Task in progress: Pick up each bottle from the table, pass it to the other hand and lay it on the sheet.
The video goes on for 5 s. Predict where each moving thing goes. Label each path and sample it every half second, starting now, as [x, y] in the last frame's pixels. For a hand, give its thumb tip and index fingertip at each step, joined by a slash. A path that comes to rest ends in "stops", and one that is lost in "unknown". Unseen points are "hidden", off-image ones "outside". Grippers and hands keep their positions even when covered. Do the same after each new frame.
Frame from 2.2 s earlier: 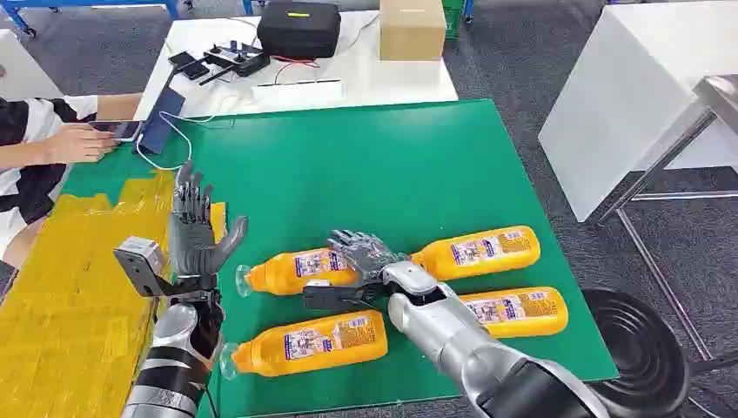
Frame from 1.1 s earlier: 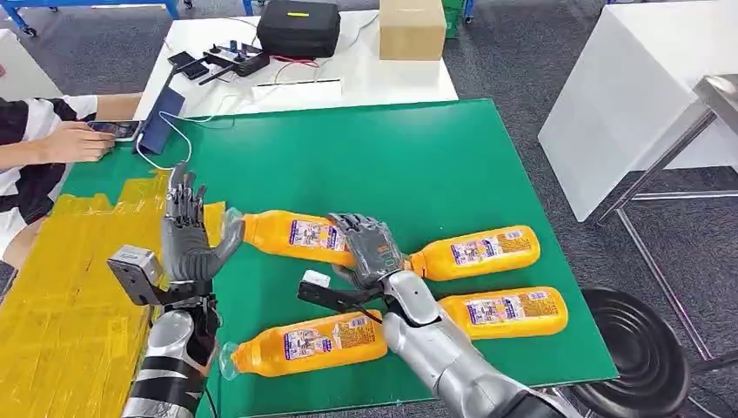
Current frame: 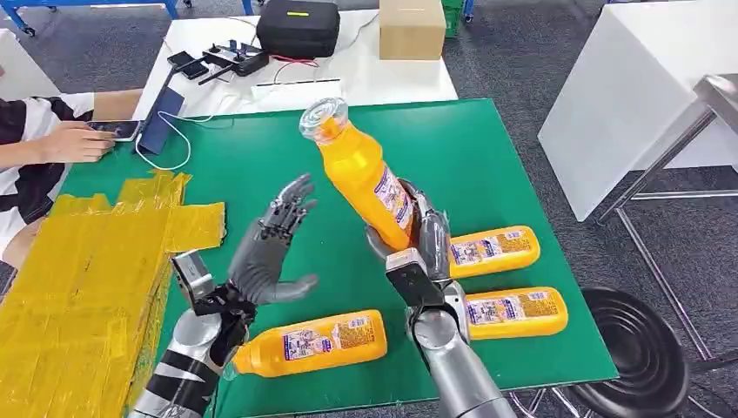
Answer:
orange juice bottle: [367, 182] [335, 188] [272, 230] [270, 234] [269, 237] [266, 240] [209, 226] [152, 211] [119, 224] [140, 215] [161, 206]
left robot hand: [316, 279]/[308, 174] [325, 286]/[318, 183] [319, 271]/[310, 173] [297, 260]/[287, 170] [284, 253]/[269, 178] [278, 248]/[254, 194] [234, 234]/[214, 179] [190, 219]/[174, 163] [161, 234]/[150, 181] [173, 236]/[164, 194] [184, 239]/[178, 207]
right robot hand: [369, 230]/[399, 180] [341, 241]/[372, 187] [300, 283]/[311, 211] [292, 282]/[307, 222] [289, 284]/[304, 228] [289, 288]/[302, 232] [309, 280]/[336, 206] [329, 273]/[370, 180] [343, 271]/[389, 169] stops

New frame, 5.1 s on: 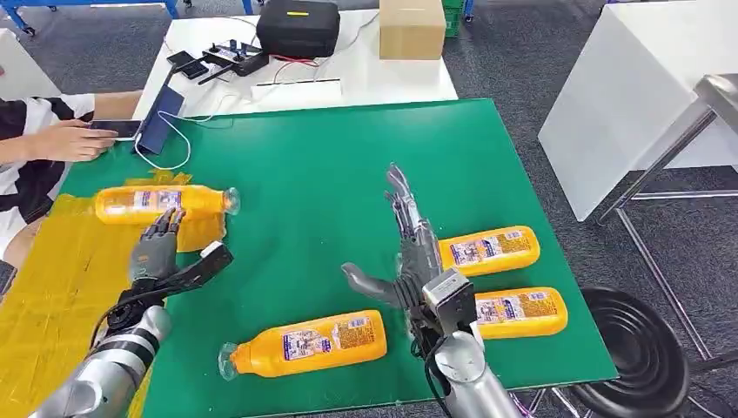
orange juice bottle: [165, 204] [170, 191] [172, 185] [171, 189] [170, 193] [170, 193] [149, 189] [113, 162] [73, 121] [100, 140] [99, 140]
orange juice bottle: [308, 344] [308, 344] [308, 344] [308, 344] [308, 344] [309, 344] [313, 338] [313, 330] [309, 324] [315, 309] [318, 304]
left robot hand: [187, 239]/[181, 209] [195, 220]/[155, 182] [202, 205]/[141, 157] [207, 195]/[143, 138] [213, 185]/[146, 119] [219, 181]/[152, 115] [223, 181]/[158, 117] [224, 183]/[161, 120] [227, 185]/[165, 123] [231, 187]/[167, 127] [231, 189]/[168, 129]
right robot hand: [344, 267]/[392, 165] [320, 287]/[345, 193] [307, 308]/[311, 221] [309, 329]/[295, 251] [311, 350]/[279, 281] [326, 354]/[287, 296] [339, 348]/[304, 299] [329, 344]/[305, 292] [308, 342]/[294, 281] [304, 337]/[288, 271] [319, 331]/[287, 277]
human hand on the right: [89, 124]/[118, 134] [87, 124]/[118, 133] [86, 124]/[118, 133] [86, 124]/[118, 132] [86, 124]/[118, 132] [87, 126]/[115, 133] [98, 153]/[106, 167] [91, 155]/[97, 170] [69, 128]/[90, 139] [88, 143]/[121, 159] [69, 122]/[83, 140]

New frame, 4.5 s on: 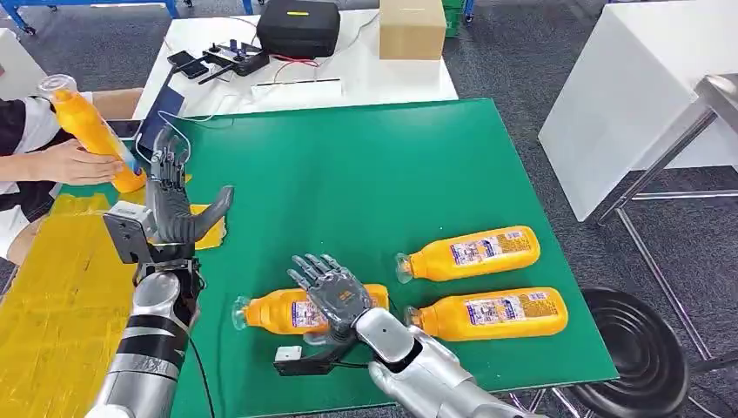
orange juice bottle: [315, 309] [318, 304] [329, 298] [332, 293] [336, 288] [339, 284] [343, 268] [347, 251] [357, 238] [355, 233] [341, 236]
left robot hand: [231, 187]/[167, 127] [231, 189]/[168, 129] [225, 195]/[164, 135] [222, 198]/[159, 140] [219, 200]/[154, 143] [218, 201]/[154, 144] [223, 208]/[159, 147] [228, 215]/[164, 150] [247, 244]/[207, 164] [282, 282]/[272, 188] [297, 294]/[286, 204]
right robot hand: [304, 337]/[288, 271] [319, 331]/[287, 277] [318, 329]/[303, 269] [325, 321]/[308, 267] [331, 315]/[313, 265] [334, 310]/[317, 259] [335, 293]/[333, 239] [335, 277]/[349, 219] [341, 262]/[368, 203] [338, 256]/[370, 197] [324, 261]/[352, 198]
human hand on the right: [88, 143]/[121, 159] [69, 122]/[83, 140] [81, 137]/[101, 151] [81, 137]/[101, 151] [81, 137]/[101, 151] [83, 136]/[104, 150] [92, 129]/[115, 144] [102, 123]/[126, 139] [107, 121]/[133, 135] [105, 124]/[130, 134] [100, 127]/[123, 137]

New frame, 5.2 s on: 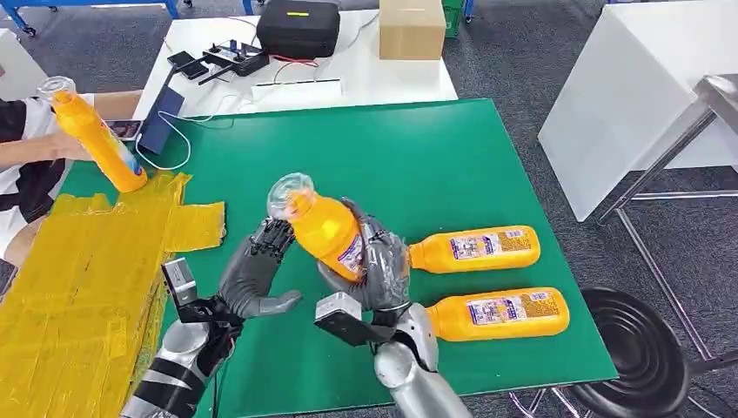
orange juice bottle: [336, 238] [292, 269] [286, 269] [283, 262] [276, 246] [268, 229] [245, 218] [212, 211] [144, 229] [115, 256] [116, 273]
left robot hand: [300, 296]/[285, 209] [299, 296]/[301, 196] [294, 292]/[290, 204] [293, 281]/[271, 216] [287, 258]/[265, 200] [281, 235]/[258, 184] [261, 226]/[238, 174] [231, 225]/[207, 168] [180, 236]/[160, 183] [161, 262]/[150, 217] [164, 280]/[155, 235]
right robot hand: [319, 264]/[344, 200] [289, 303]/[282, 230] [284, 304]/[274, 232] [282, 300]/[273, 228] [277, 299]/[283, 222] [273, 297]/[292, 217] [283, 291]/[321, 207] [302, 282]/[362, 194] [352, 273]/[427, 187] [385, 271]/[464, 187] [390, 271]/[467, 187]

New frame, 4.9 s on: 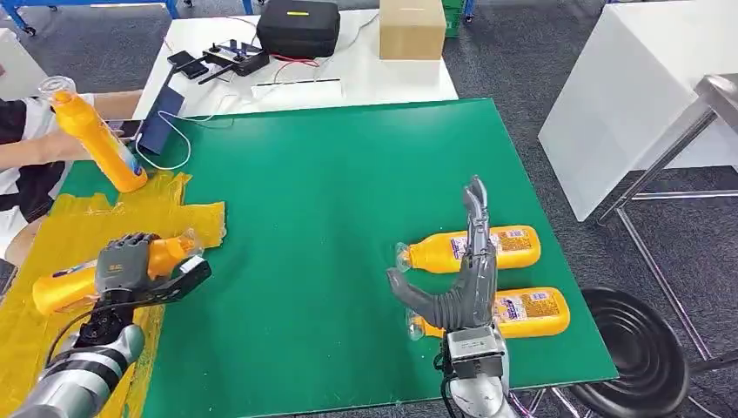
orange juice bottle: [114, 274] [122, 270] [143, 253] [144, 253] [145, 254] [146, 254] [146, 253] [146, 252] [132, 250] [97, 247] [62, 243]
left robot hand: [163, 281]/[153, 236] [167, 277]/[160, 232] [221, 253]/[182, 192] [220, 245]/[180, 176] [218, 237]/[177, 161] [217, 229]/[174, 146] [228, 224]/[190, 144] [240, 220]/[206, 143] [247, 217]/[216, 143] stops
right robot hand: [390, 271]/[467, 187] [391, 270]/[468, 188] [398, 264]/[469, 186] [419, 265]/[467, 189] [440, 265]/[465, 191] [461, 266]/[464, 194] [463, 260]/[459, 196] [466, 255]/[455, 198] [474, 251]/[460, 199] [490, 250]/[479, 200] [507, 249]/[498, 201]
human hand on the right: [101, 127]/[123, 137] [101, 127]/[126, 132] [99, 127]/[123, 126] [93, 126]/[113, 133] [86, 125]/[103, 140] [80, 124]/[93, 148] [69, 157]/[76, 180] [59, 190]/[59, 213] [47, 211]/[44, 236] [33, 212]/[33, 244] [19, 214]/[23, 253]

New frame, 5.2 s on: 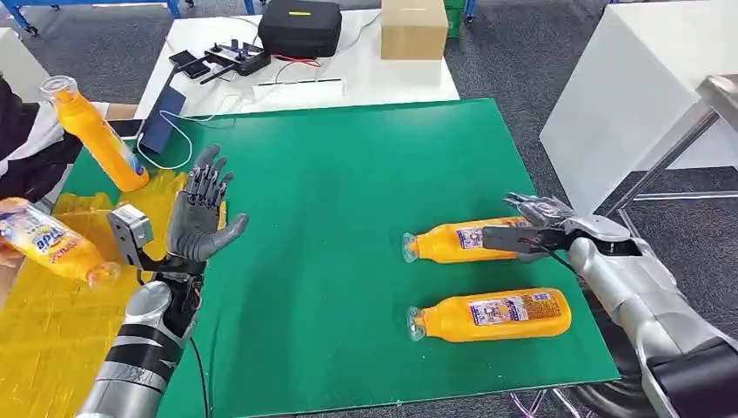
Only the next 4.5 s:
orange juice bottle: [48, 241] [52, 130] [76, 125] stops
orange juice bottle: [476, 240] [476, 242] [476, 246] [476, 247] [476, 239] [459, 220] [433, 197] [385, 189] [354, 198] [327, 211]
left robot hand: [246, 216]/[216, 147] [248, 215]/[218, 146] [249, 215]/[219, 148] [250, 217]/[221, 150] [252, 218]/[223, 151] [261, 222]/[233, 154] [272, 227]/[247, 157] [305, 236]/[288, 159] [318, 238]/[303, 160] [325, 239]/[309, 162]
right robot hand: [513, 248]/[505, 201] [498, 259]/[485, 215] [490, 264]/[477, 219] [488, 266]/[476, 224] [486, 257]/[477, 218] [468, 241]/[466, 200] [441, 225]/[447, 178] [389, 229]/[405, 171] [358, 240]/[376, 182] [334, 251]/[352, 195]
human hand on the right: [14, 215]/[18, 256] [63, 156]/[83, 174] [73, 144]/[98, 171] [31, 239]/[8, 289] outside outside outside outside outside outside

